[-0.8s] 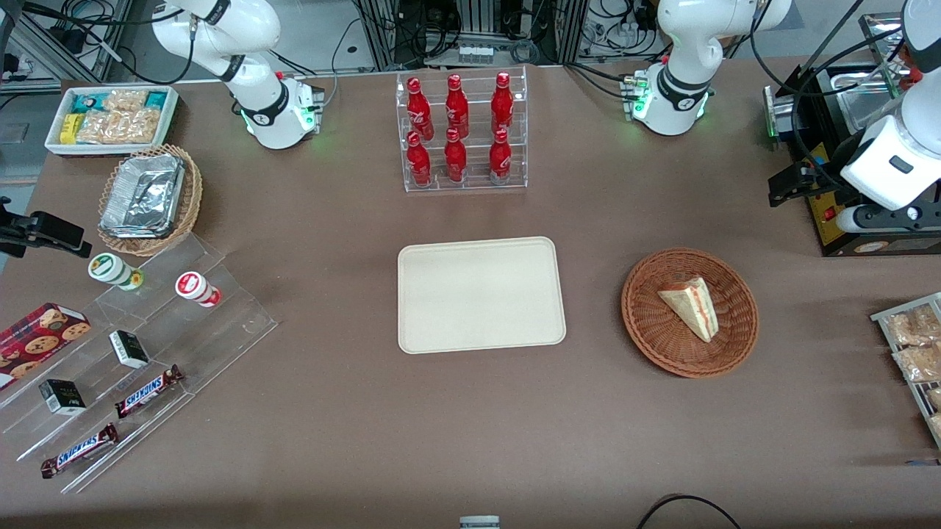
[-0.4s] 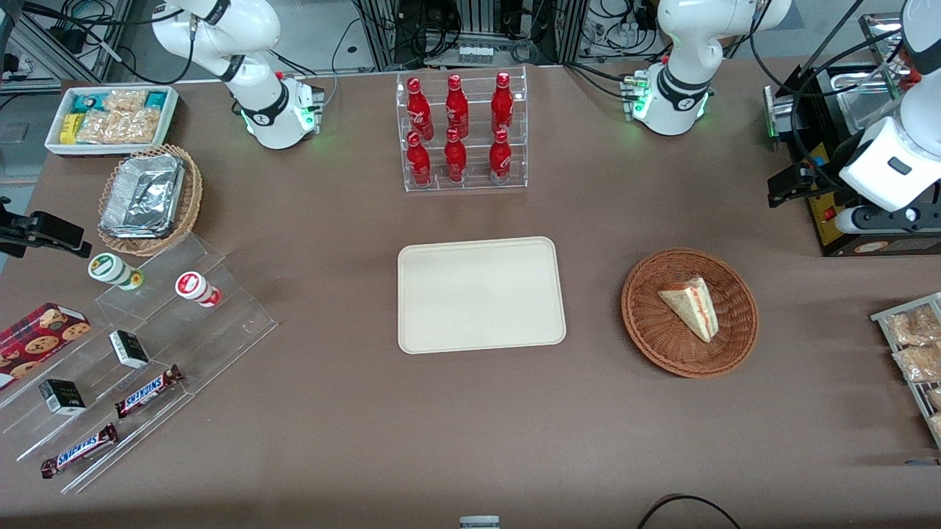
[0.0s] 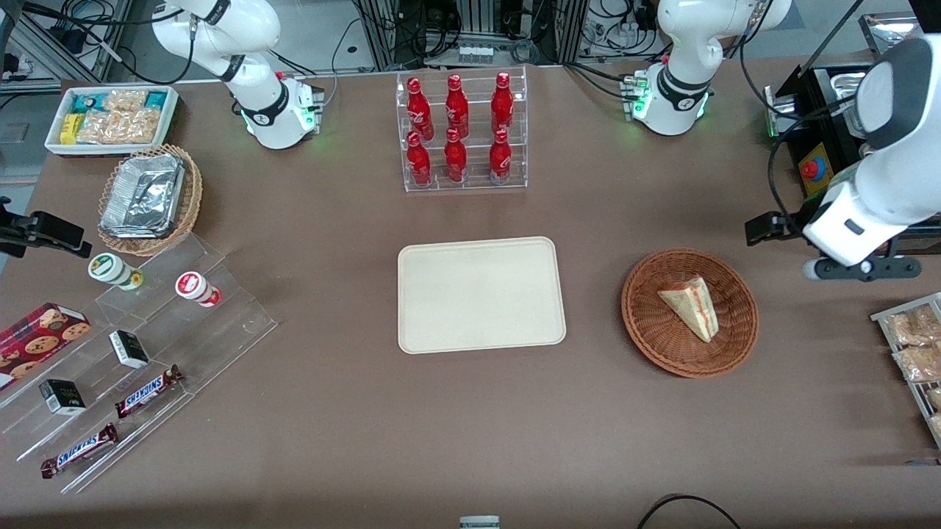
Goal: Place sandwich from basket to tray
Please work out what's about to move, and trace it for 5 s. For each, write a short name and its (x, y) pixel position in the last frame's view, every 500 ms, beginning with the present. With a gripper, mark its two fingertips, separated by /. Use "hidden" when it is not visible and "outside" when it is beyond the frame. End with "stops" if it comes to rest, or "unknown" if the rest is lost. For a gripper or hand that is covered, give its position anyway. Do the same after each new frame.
triangular sandwich: (692, 307) (692, 307) (692, 307) (692, 307) (692, 307) (692, 307) (693, 309) (696, 307) (664, 303) (603, 302) (540, 301)
gripper: (750, 241)/(805, 239) (721, 268)/(770, 267) (708, 285)/(750, 274) (695, 298)/(724, 272) (686, 301)/(713, 275) (679, 305)/(705, 280) (683, 301)/(695, 288) (696, 293)/(700, 289) (669, 290)/(675, 286) (595, 284)/(602, 282) (519, 280)/(525, 278)

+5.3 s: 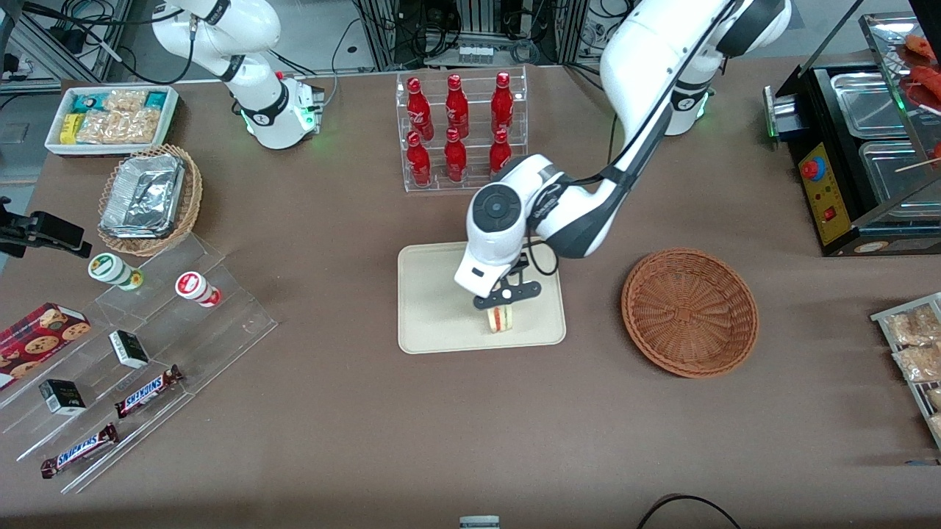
gripper: (492, 281)/(498, 279) (483, 284)/(489, 283) (481, 283)/(487, 281) (468, 286)/(492, 278) (457, 286)/(498, 274) (481, 286)/(526, 274) (569, 304)/(617, 293) (659, 299)/(709, 294) (711, 278)/(764, 277) (747, 259)/(803, 259) (793, 234)/(854, 232)

